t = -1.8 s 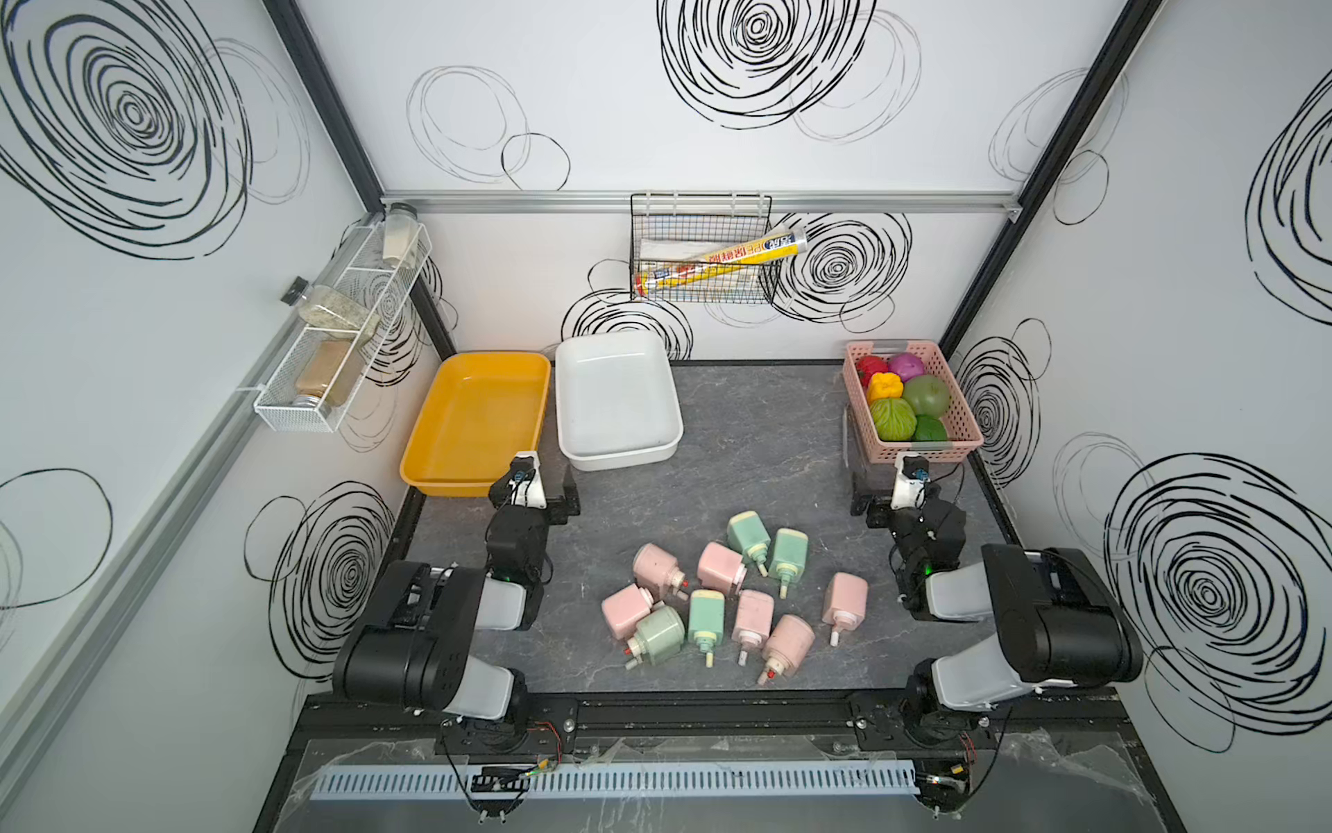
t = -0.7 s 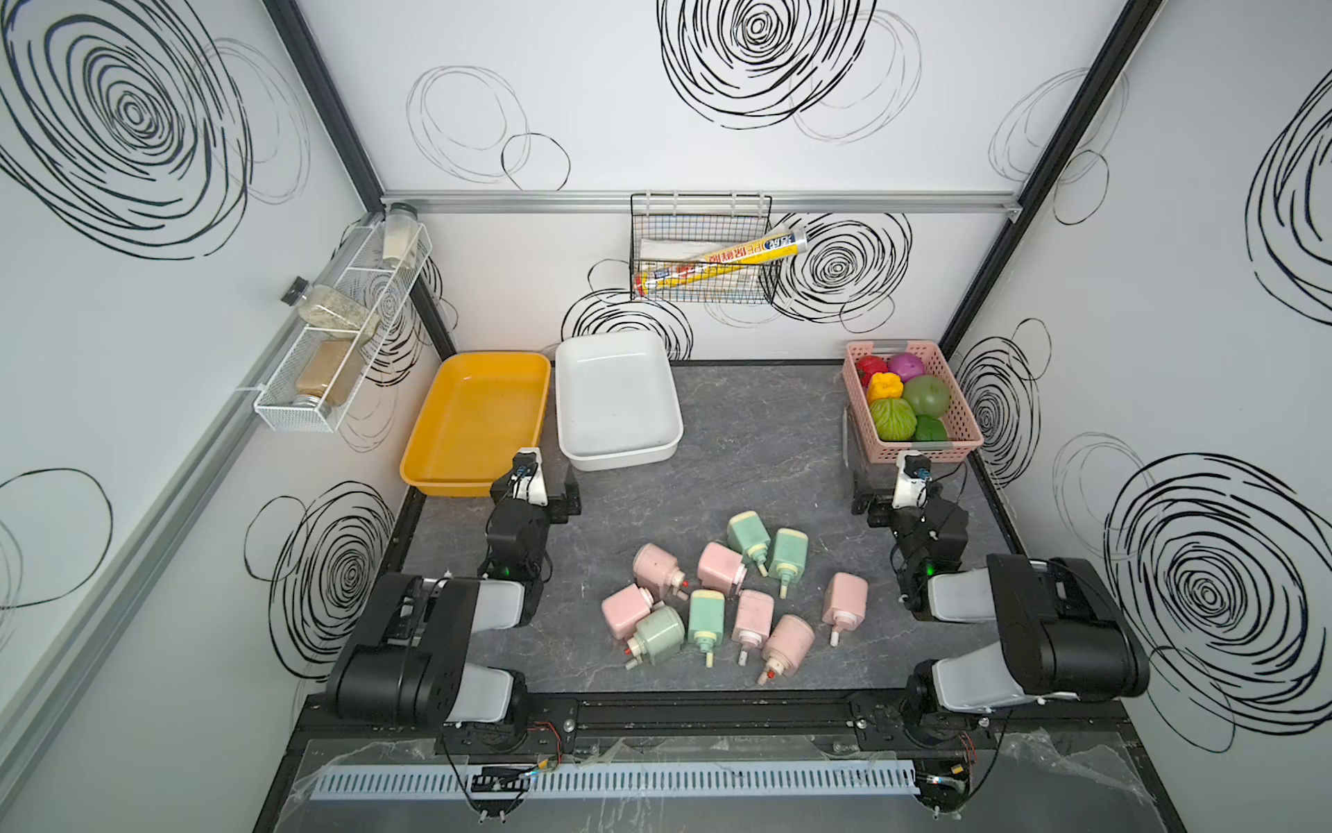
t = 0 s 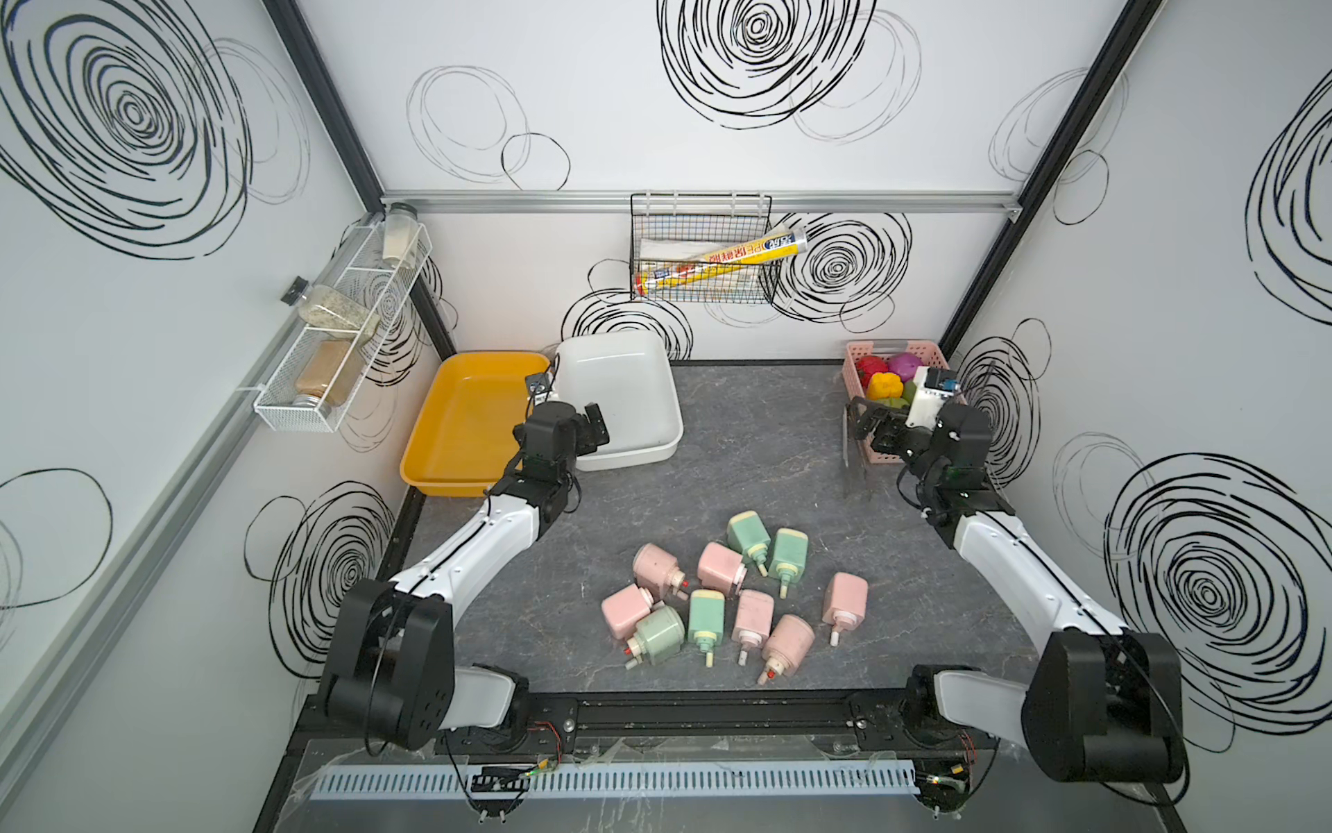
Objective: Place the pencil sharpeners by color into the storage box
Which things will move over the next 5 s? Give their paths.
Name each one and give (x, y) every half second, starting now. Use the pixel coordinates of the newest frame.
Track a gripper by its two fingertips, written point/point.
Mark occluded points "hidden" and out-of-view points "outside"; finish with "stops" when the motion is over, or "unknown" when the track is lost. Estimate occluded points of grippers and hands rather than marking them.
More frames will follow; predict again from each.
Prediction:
white storage box: (618, 398) (618, 398) (618, 398) (618, 398) (625, 398) (646, 400) (670, 402) (683, 405) (679, 409) (675, 412) (689, 417)
left gripper: (535, 410)/(595, 404) (549, 425)/(599, 421) (563, 435)/(608, 431) (556, 431)/(593, 428) (570, 439)/(611, 435) (590, 447)/(629, 450) (609, 454)/(644, 465) (620, 458)/(653, 474) stops
right gripper: (858, 404)/(905, 408) (797, 439)/(826, 454) (804, 453)/(826, 473) (804, 458)/(826, 479) (803, 458)/(826, 479) (788, 452)/(803, 472) (769, 444)/(773, 463) (756, 437)/(753, 456) (751, 431)/(748, 450) (746, 424)/(742, 445) (762, 419)/(760, 439)

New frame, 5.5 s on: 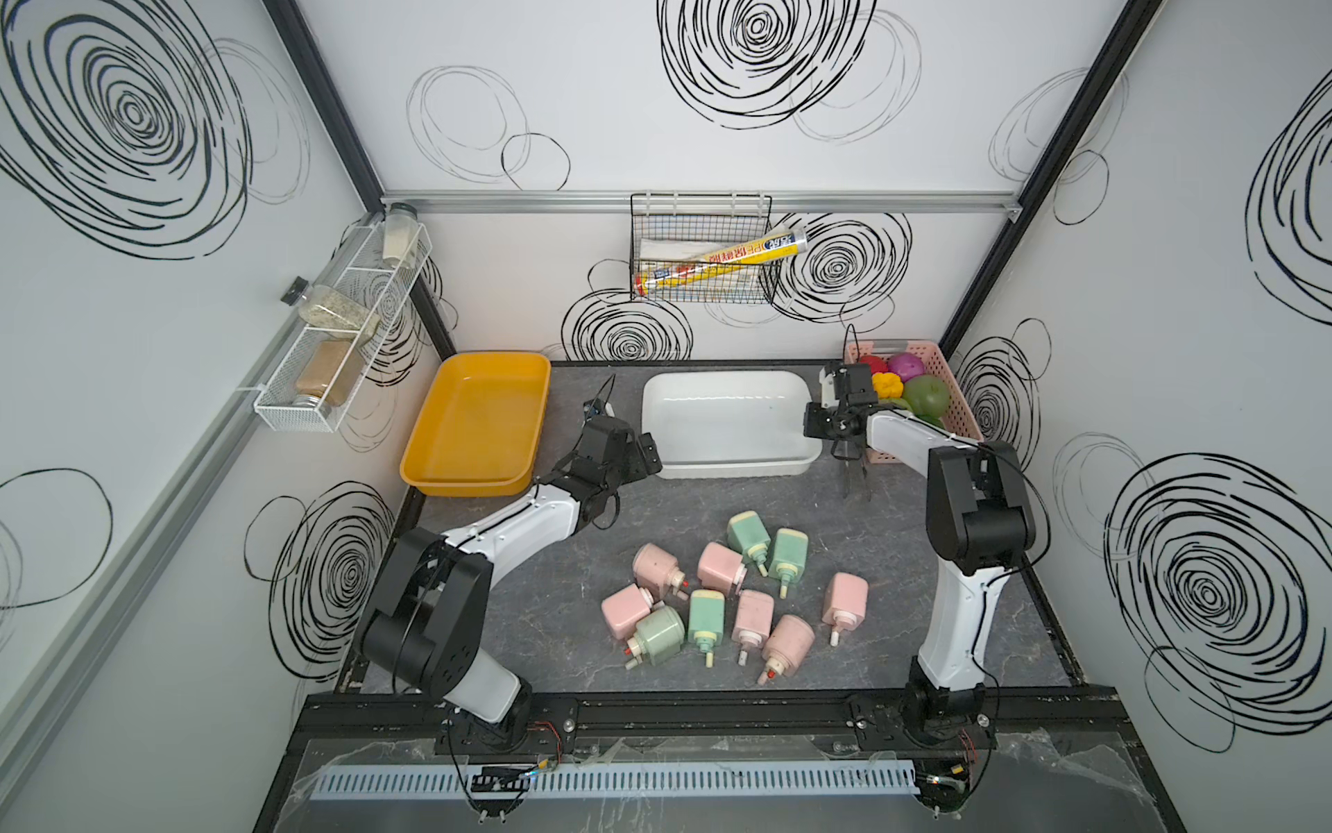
white storage box: (730, 423) (749, 427) (761, 420) (770, 414) stops
left gripper: (639, 441)/(656, 462) (664, 423)/(672, 444) (689, 418)/(702, 432) (705, 413)/(721, 423) (708, 410)/(722, 421) (712, 425)/(726, 437) (712, 437)/(728, 451) (712, 439)/(728, 454) (692, 424)/(707, 442) (619, 412)/(641, 423) (550, 406)/(580, 408)
right gripper: (810, 414)/(812, 431) (824, 419)/(828, 435) (833, 416)/(840, 431) (838, 411)/(847, 426) (837, 406)/(847, 421) (837, 421)/(847, 437) (842, 433)/(852, 449) (843, 439)/(853, 454) (840, 423)/(845, 442) (835, 416)/(837, 441) (829, 414)/(829, 444)

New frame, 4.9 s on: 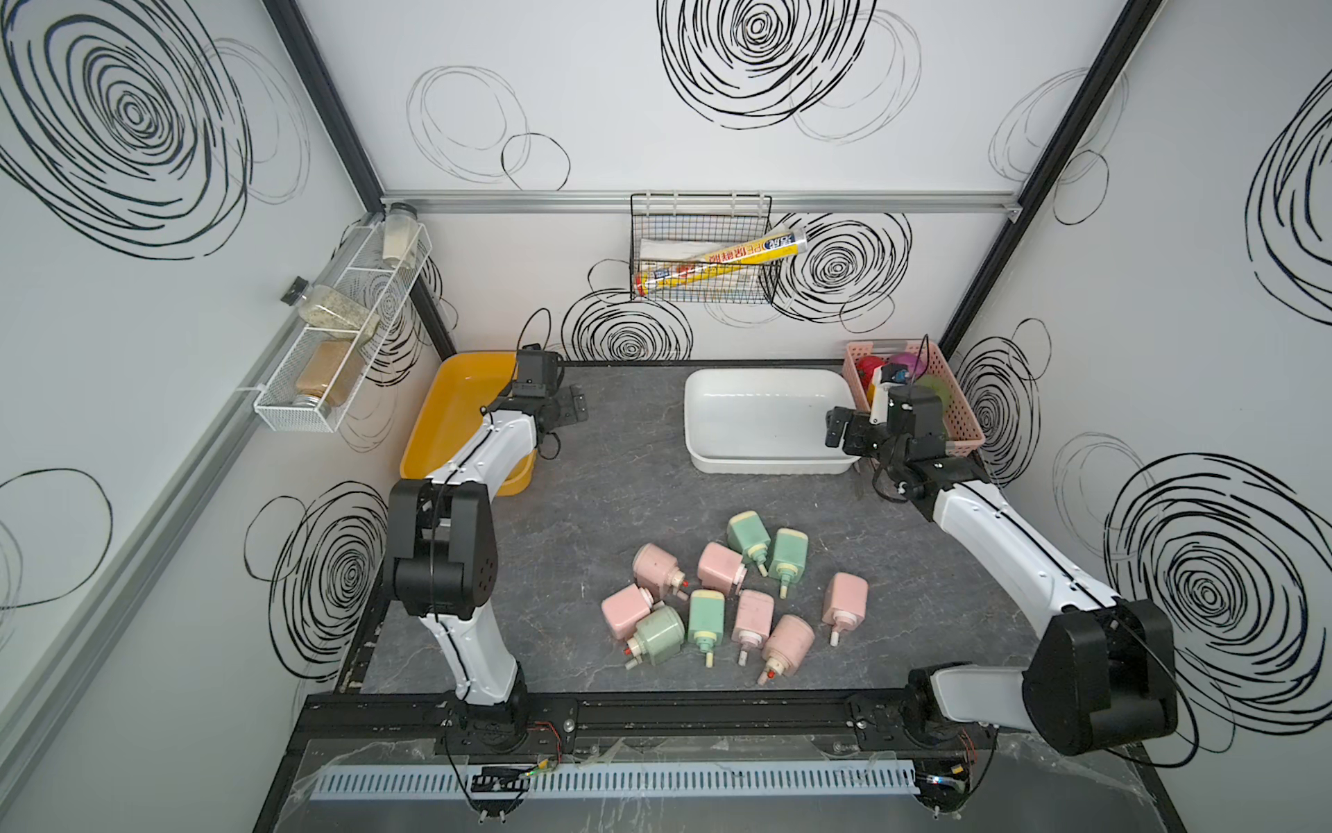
yellow storage box: (479, 423) (479, 423) (479, 423) (484, 423) (501, 428) (529, 437) (553, 446) stops
left gripper: (552, 404)/(581, 406) (543, 412)/(572, 412) (536, 411)/(555, 411) (542, 414)/(556, 414) (557, 423)/(572, 424) (580, 446)/(593, 452) (599, 474)/(612, 484) (593, 471)/(611, 478) (562, 441)/(599, 439) (541, 448)/(576, 466) (533, 481)/(568, 500)
right gripper: (830, 414)/(830, 444) (825, 415)/(825, 444) (818, 417)/(819, 447) (812, 421)/(814, 450) (807, 425)/(809, 455) (781, 424)/(786, 454) (739, 419)/(748, 449) (696, 422)/(711, 451) (649, 421)/(666, 446) (629, 404)/(643, 427) (635, 415)/(648, 436)

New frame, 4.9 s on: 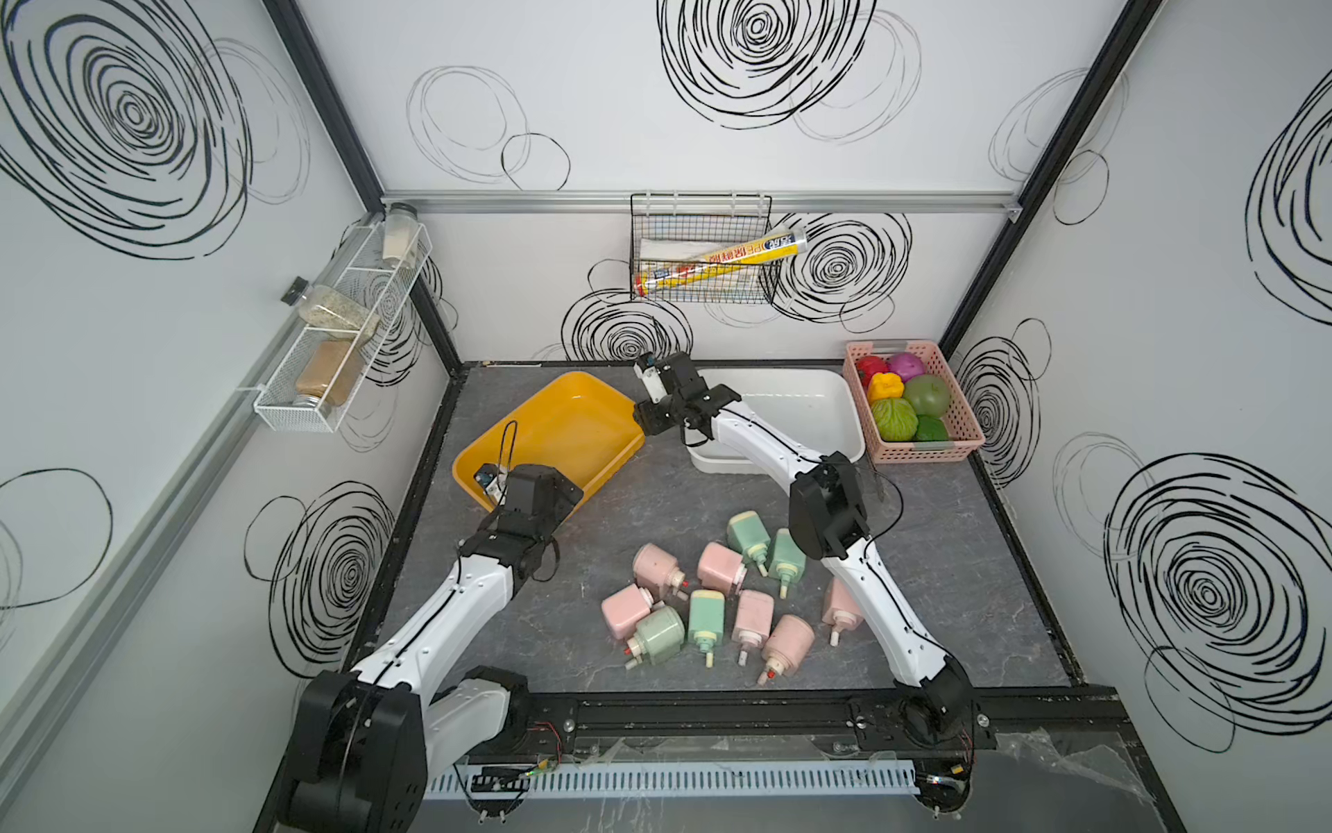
yellow storage box: (549, 452) (558, 458) (581, 483) (586, 467) (591, 450) (593, 427) stops
left gripper: (535, 479)/(570, 498) (527, 491)/(558, 508) (508, 489)/(535, 500) (521, 455)/(548, 466) (534, 420)/(561, 432) (528, 401)/(552, 415) (507, 409)/(524, 426) (505, 410)/(520, 427) (510, 406)/(527, 425) (519, 405)/(536, 424) (527, 404)/(546, 423)
right gripper: (635, 412)/(647, 433) (637, 427)/(651, 448) (643, 446)/(658, 464) (650, 435)/(662, 453) (657, 425)/(666, 442) (662, 406)/(669, 423) (663, 407)/(669, 423) (690, 410)/(694, 432) (735, 413)/(735, 444) (744, 425)/(746, 457) (752, 437)/(757, 470)

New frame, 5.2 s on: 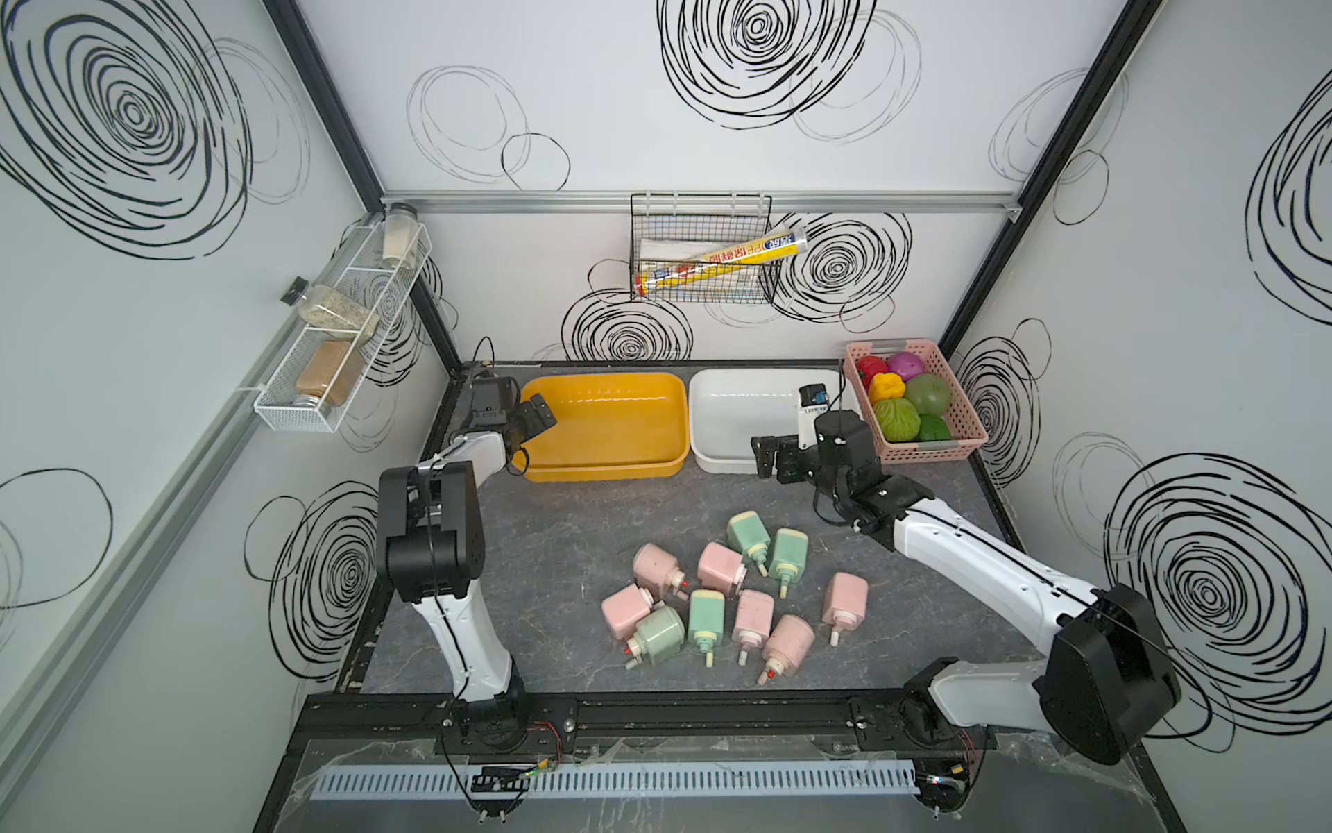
pink pencil sharpener: (845, 604) (845, 604) (845, 604) (845, 604) (845, 604) (845, 604) (844, 602) (845, 581) (846, 525) (838, 469) (821, 432)
left gripper: (531, 404)/(549, 423) (603, 427)/(626, 445) (716, 494)/(743, 508) (745, 631)/(780, 608) (742, 637)/(778, 616) (739, 641)/(776, 622) (738, 637)/(773, 615) (733, 615)/(767, 590) (728, 572)/(758, 543) (738, 531)/(759, 498) (728, 490)/(741, 460)
right gripper: (756, 441)/(762, 475) (786, 482)/(789, 516) (820, 525)/(818, 562) (835, 556)/(828, 594) (837, 566)/(831, 603) (839, 575)/(832, 610) (839, 575)/(832, 609) (841, 558)/(836, 594) (839, 513)/(838, 549) (827, 462)/(832, 494) (807, 425)/(816, 452)

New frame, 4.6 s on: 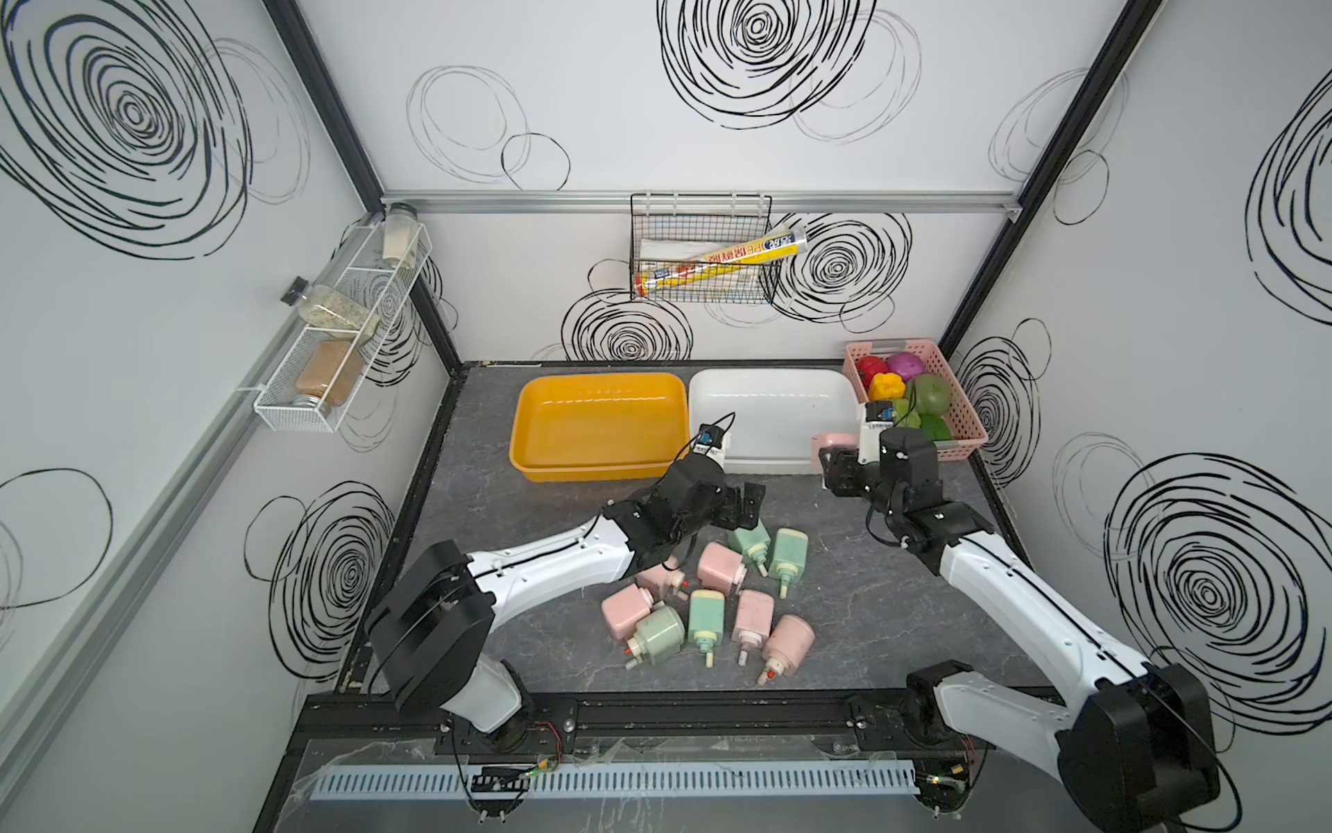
pink pencil sharpener: (837, 458) (817, 425) (824, 402) stops
left gripper: (741, 523)/(760, 489) (725, 482)/(736, 452) (710, 448)/(725, 430) (701, 436)/(718, 424) (695, 431)/(714, 423) (687, 436)/(706, 429) (685, 437)/(703, 431) (685, 437)/(703, 431) (685, 437)/(703, 431) (691, 436)/(711, 427) (688, 446)/(707, 432)
right gripper: (824, 452)/(830, 483) (803, 419)/(813, 444) (809, 391)/(818, 414) (812, 384)/(827, 402) (812, 385)/(835, 398) (817, 385)/(839, 398) (813, 385)/(841, 396) (815, 385)/(842, 396) stops

